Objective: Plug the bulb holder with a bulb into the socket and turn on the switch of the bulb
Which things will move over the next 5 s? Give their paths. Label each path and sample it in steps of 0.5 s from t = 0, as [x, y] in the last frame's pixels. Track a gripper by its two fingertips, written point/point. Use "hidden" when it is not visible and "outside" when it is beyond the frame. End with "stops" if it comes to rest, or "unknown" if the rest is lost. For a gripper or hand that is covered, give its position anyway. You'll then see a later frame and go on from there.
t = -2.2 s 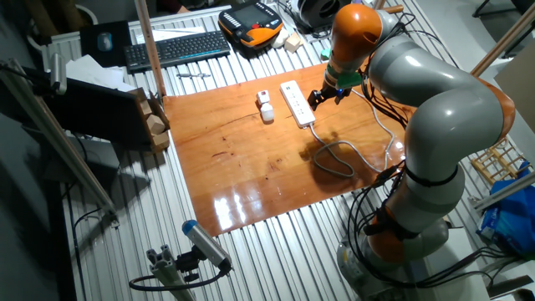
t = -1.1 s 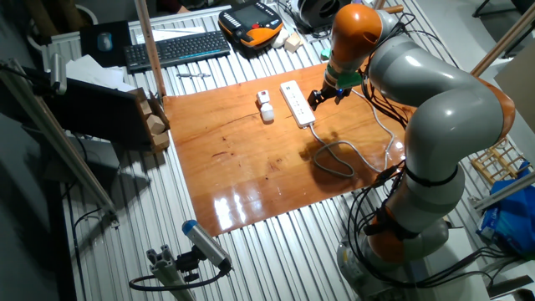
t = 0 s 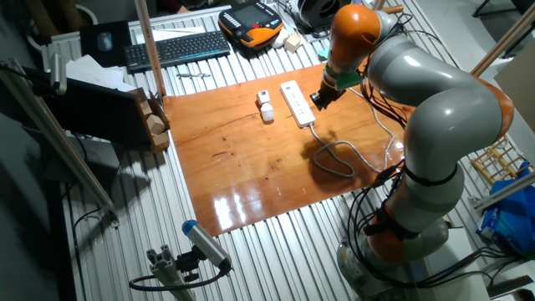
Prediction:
gripper: [318, 110]/[323, 108] [312, 113]/[312, 113] [304, 116]/[304, 116] [299, 118]/[299, 118] [293, 118]/[293, 118] [293, 117]/[293, 117] [293, 117]/[293, 117] [293, 117]/[293, 117] [293, 117]/[293, 117] [290, 117]/[290, 117] [283, 110]/[283, 110]

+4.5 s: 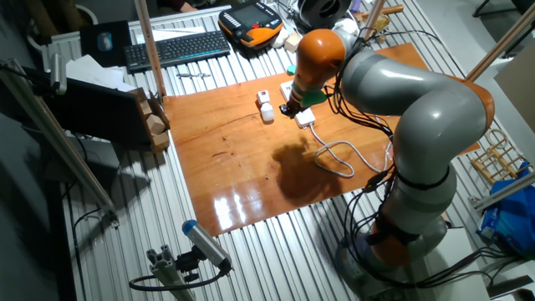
gripper: [290, 117]/[290, 117] [283, 110]/[283, 110] [277, 104]/[277, 104] [274, 101]/[274, 101] [272, 98]/[272, 98] [271, 97]/[271, 97] [271, 97]/[271, 97] [270, 96]/[270, 96] [268, 94]/[268, 94] [265, 91]/[265, 91] [264, 89]/[265, 89]

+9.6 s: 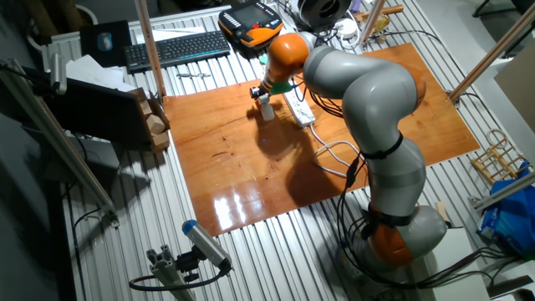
white bulb holder with bulb: [265, 106] [265, 106] [265, 106] [265, 106] [265, 106] [266, 105] [269, 102] [274, 103] [281, 105] [287, 107] [288, 108]
gripper: [255, 98]/[268, 95] [256, 97]/[267, 95] [256, 97]/[267, 95] [256, 97]/[267, 95] [257, 97]/[266, 95] [257, 97]/[266, 95] [259, 92]/[269, 91] [266, 90]/[276, 90] [275, 93]/[285, 94] [282, 96]/[292, 99] [286, 98]/[295, 102]

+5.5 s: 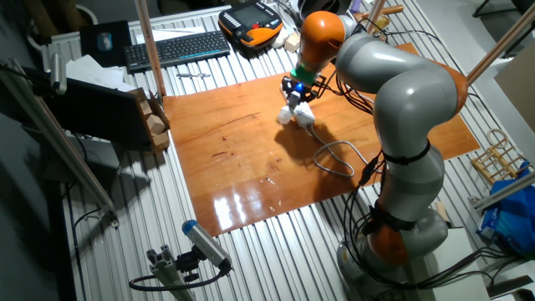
gripper: [289, 98]/[298, 103] [290, 97]/[298, 104] [291, 97]/[298, 104] [291, 97]/[297, 105] [297, 97]/[303, 105] [301, 97]/[306, 106] stops

